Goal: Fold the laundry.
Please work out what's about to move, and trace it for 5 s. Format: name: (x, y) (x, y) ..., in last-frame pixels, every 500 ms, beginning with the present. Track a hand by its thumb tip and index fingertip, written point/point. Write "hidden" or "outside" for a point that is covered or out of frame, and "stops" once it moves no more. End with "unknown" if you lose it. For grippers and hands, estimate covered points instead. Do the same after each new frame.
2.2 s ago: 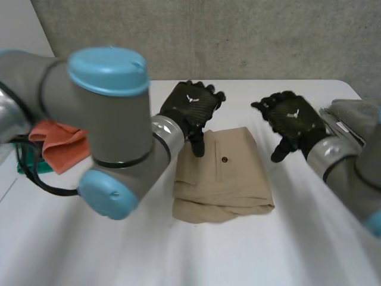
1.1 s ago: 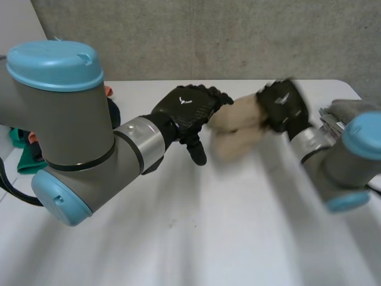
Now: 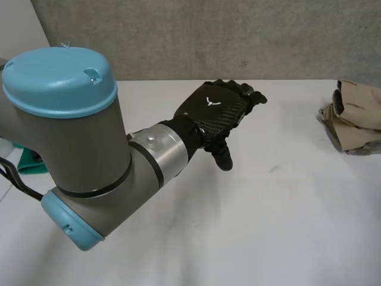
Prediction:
orange towel: hidden hidden (67, 124) (95, 127) (162, 156) (199, 192) (201, 166) (201, 144) (203, 165) (220, 160) (232, 140)
left robot hand: (227, 167)/(264, 100) (166, 113)/(187, 44) (105, 82)/(113, 25) (112, 118)/(122, 94) (177, 123)/(191, 81) (164, 155)/(184, 105) (143, 148)/(162, 122) (138, 107)/(149, 84) (127, 120)/(136, 100) (114, 120)/(124, 101) (106, 94)/(115, 77)
right robot hand: outside outside outside (310, 170)/(286, 115) (316, 170)/(294, 113) (283, 203)/(259, 147) (265, 187)/(245, 141) (281, 122)/(263, 81) (281, 133)/(261, 82) (333, 112)/(312, 74) (361, 83)/(344, 56)

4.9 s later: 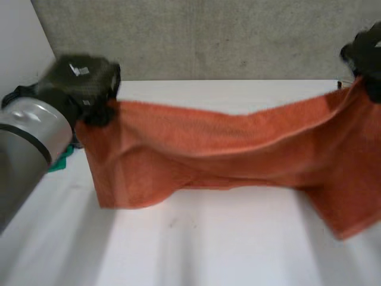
orange towel: (233, 156) (227, 106) (214, 151) (214, 160) (214, 160) (214, 158) (214, 155) (212, 152) (213, 156) (216, 127) (214, 68)
left robot hand: (105, 120)/(115, 101) (110, 47)/(118, 31) (122, 157)/(132, 130) (116, 180)/(131, 150) (113, 188)/(130, 158) (117, 181)/(132, 156) (112, 170)/(126, 147) (101, 161)/(114, 139) (96, 155)/(108, 134) (108, 109)/(118, 93) (106, 64)/(117, 47)
right robot hand: (372, 97)/(351, 69) (329, 63)/(318, 40) (293, 163)/(272, 138) (294, 184)/(273, 157) (294, 188)/(273, 161) (296, 186)/(275, 159) (311, 174)/(288, 147) (336, 157)/(310, 131) (351, 147)/(322, 123) (334, 118)/(310, 94) (332, 81)/(318, 58)

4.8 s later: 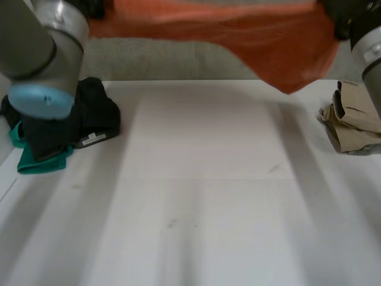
orange towel: (211, 30) (219, 135) (220, 138) (221, 141) (226, 158) (231, 178) (231, 174) (240, 175) (258, 178) (277, 181) (262, 181)
left robot hand: (97, 17)/(108, 3) (123, 148)/(132, 124) (118, 146)/(127, 121) (112, 159)/(122, 134) (111, 172)/(123, 147) (117, 175)/(129, 148) (125, 177)/(140, 137) (127, 182)/(145, 135) (123, 176)/(139, 127) (118, 170)/(133, 119) (137, 176)/(152, 129)
right robot hand: (341, 36)/(323, 9) (316, 161)/(311, 146) (316, 171)/(310, 154) (346, 169)/(337, 153) (354, 162)/(341, 146) (333, 157)/(316, 134) (318, 158)/(298, 123) (316, 173)/(294, 129) outside outside outside

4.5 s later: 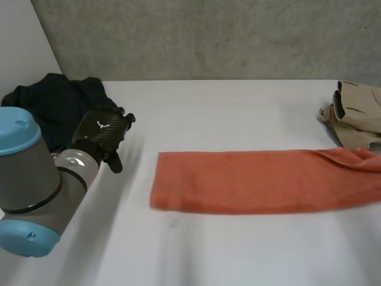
orange towel: (277, 181) (262, 181) (246, 180) (231, 179) (219, 180) (211, 184) (208, 182) (200, 186) (200, 185) (220, 161) (323, 61)
left robot hand: (118, 170)/(133, 119) (137, 176)/(152, 129) (157, 181)/(170, 139) (176, 187)/(189, 150) (140, 184)/(154, 133) (166, 153)/(179, 101) (192, 192)/(199, 151) (168, 206)/(179, 160) (169, 164)/(189, 106) (176, 167)/(196, 109) (195, 155)/(220, 93)
right robot hand: outside outside outside (292, 206)/(276, 180) (249, 176)/(227, 148) (238, 169)/(217, 111) (247, 185)/(233, 136) (240, 193)/(223, 147) (221, 220)/(194, 169) (217, 210)/(195, 176) outside

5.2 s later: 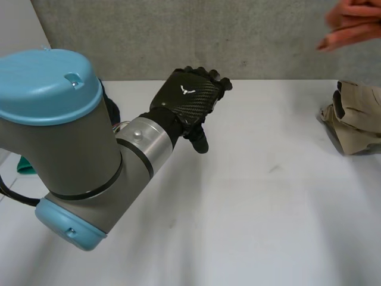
orange towel: (364, 21) (366, 63) (368, 97) (368, 97) (368, 97) (368, 97) (368, 97) (368, 97) (368, 97) (368, 97) hidden
black shorts: (61, 114) hidden hidden (61, 114) (70, 117) (115, 131) (159, 145) (186, 152) (193, 131) (220, 94) (221, 110)
left robot hand: (203, 150)/(229, 86) (213, 159)/(242, 93) (201, 148)/(228, 80) (107, 85)/(117, 22) (61, 133)/(71, 112) (90, 146)/(102, 115) (119, 159)/(133, 119) (139, 167)/(153, 123) (132, 138)/(147, 99) (117, 46)/(133, 20) (147, 74)/(159, 48)
right robot hand: outside outside outside outside (307, 175)/(286, 121) (295, 177)/(279, 122) (282, 178)/(272, 123) (270, 173)/(263, 130) (280, 132)/(267, 112) (317, 55)/(299, 32) (287, 87)/(271, 65)

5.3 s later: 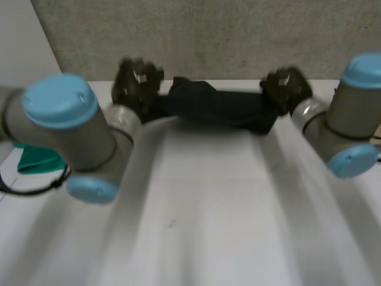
black shorts: (208, 107) (214, 142) (220, 176) (210, 86) (217, 128) (219, 144) (218, 142) (208, 180) (218, 183) (213, 157) (220, 162)
left robot hand: (149, 113)/(160, 83) (154, 136)/(166, 108) (160, 160)/(173, 133) (148, 98)/(160, 69) (153, 162)/(168, 130) (157, 160)/(170, 129) (150, 168)/(164, 139) (126, 239)/(150, 207) (152, 185)/(168, 156) (167, 128)/(174, 100) (166, 143)/(175, 108)
right robot hand: (279, 112)/(263, 89) (288, 138)/(273, 116) (298, 164)/(282, 143) (287, 93)/(272, 70) (276, 161)/(265, 133) (278, 199)/(268, 167) (284, 193)/(271, 162) (302, 213)/(276, 186) (288, 179)/(267, 150) (271, 131)/(258, 99) (291, 162)/(279, 136)

